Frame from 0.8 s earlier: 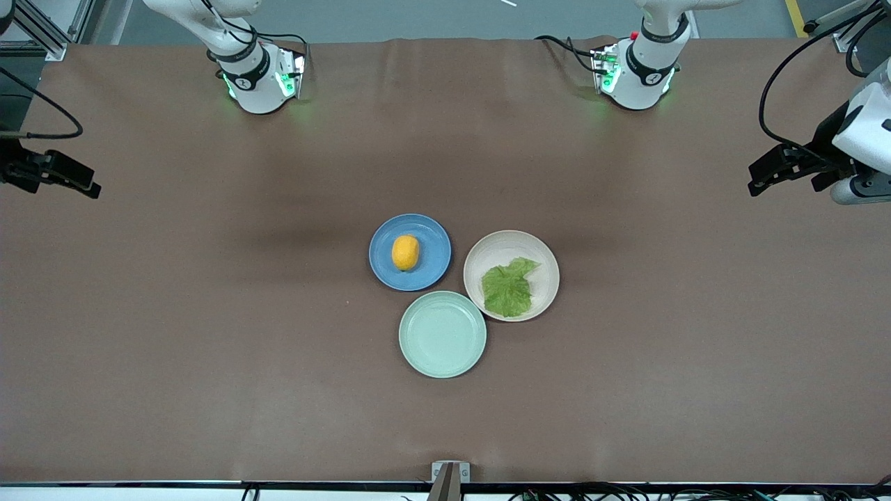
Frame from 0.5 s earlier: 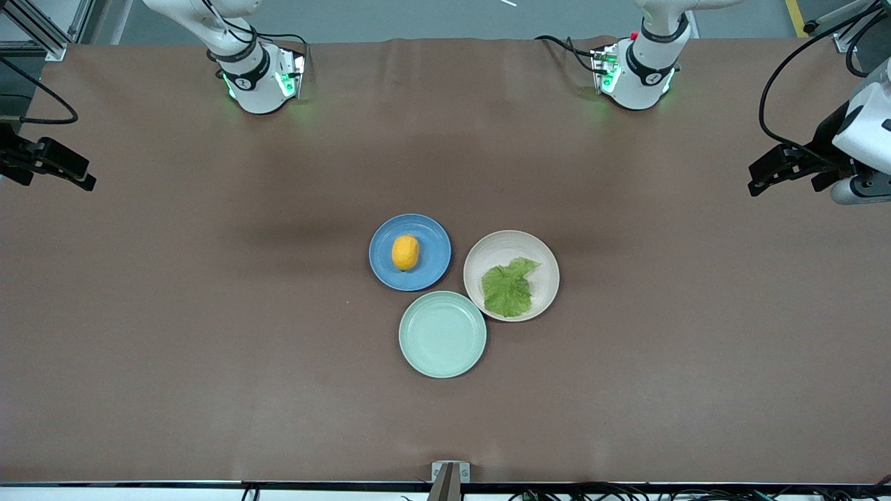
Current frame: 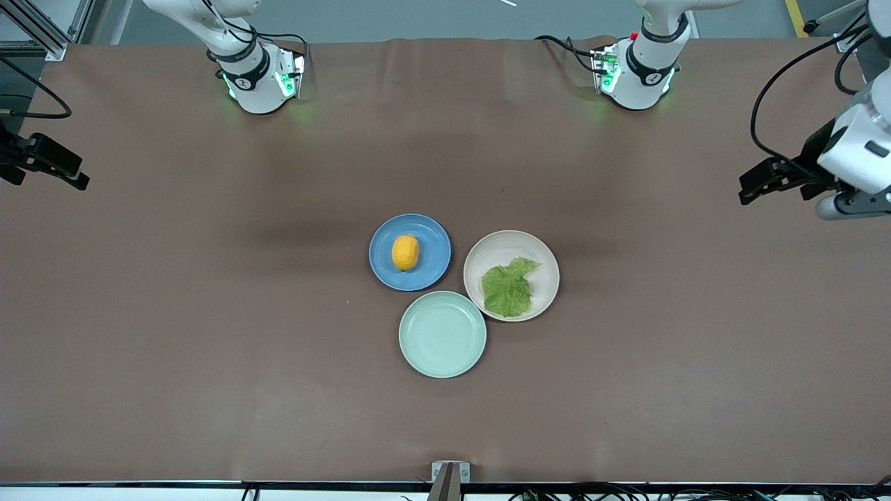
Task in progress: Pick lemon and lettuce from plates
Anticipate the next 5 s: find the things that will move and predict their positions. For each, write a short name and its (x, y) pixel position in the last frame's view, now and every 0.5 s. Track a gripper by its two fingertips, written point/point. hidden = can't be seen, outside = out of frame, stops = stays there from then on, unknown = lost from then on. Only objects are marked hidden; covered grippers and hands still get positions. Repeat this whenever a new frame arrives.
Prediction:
yellow lemon: (405, 252) (405, 252) (405, 252) (405, 252) (405, 252) (405, 252) (405, 252) (405, 253) (405, 254) (399, 254) (286, 238)
green lettuce leaf: (508, 287) (508, 287) (508, 287) (508, 287) (510, 288) (518, 298) (576, 311) (635, 319) stops
robot's left gripper: (741, 201)/(797, 197) (625, 243)/(669, 226) (541, 280)/(567, 253) (514, 290)/(528, 264) (518, 287)/(526, 272) (523, 289)/(524, 286) (583, 305)/(585, 303) (651, 316)/(652, 314) (650, 325)/(659, 315) (676, 349)/(705, 320) (711, 303)/(758, 283)
robot's right gripper: (26, 180)/(85, 185) (149, 191)/(204, 187) (328, 224)/(373, 228) (377, 243)/(417, 247) (380, 250)/(417, 252) (383, 248)/(419, 250) (387, 246)/(423, 248) (386, 248)/(420, 250) (392, 251)/(417, 253) (394, 254)/(417, 255) (279, 227)/(309, 227)

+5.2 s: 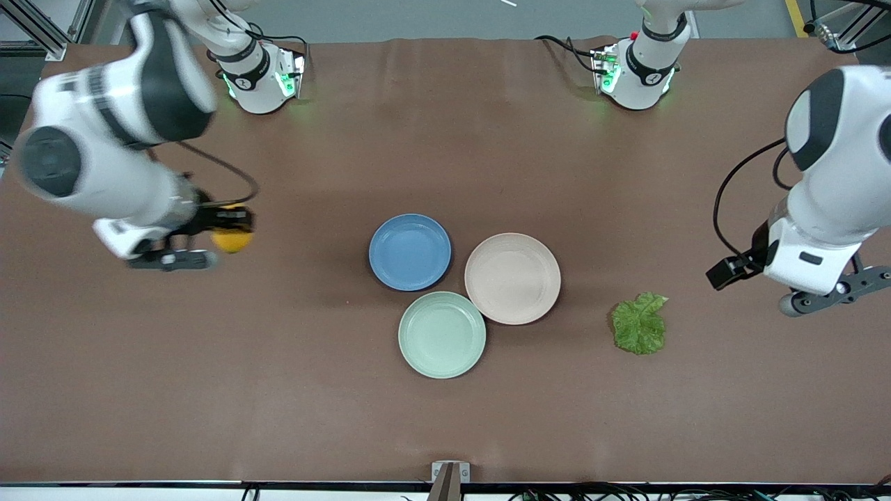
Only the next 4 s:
yellow lemon: (231, 231) (158, 253) (180, 270) (196, 281) stops
robot's left gripper: (718, 285)/(769, 267) (755, 216)/(813, 206) (757, 169)/(816, 162) (751, 171)/(809, 165) stops
robot's right gripper: (218, 228)/(248, 228) (147, 254)/(173, 254) (174, 275)/(197, 275) (186, 281)/(208, 280) (180, 284)/(210, 283) (106, 257)/(150, 257) (42, 203)/(97, 204) (39, 185)/(96, 189) (10, 180)/(71, 184)

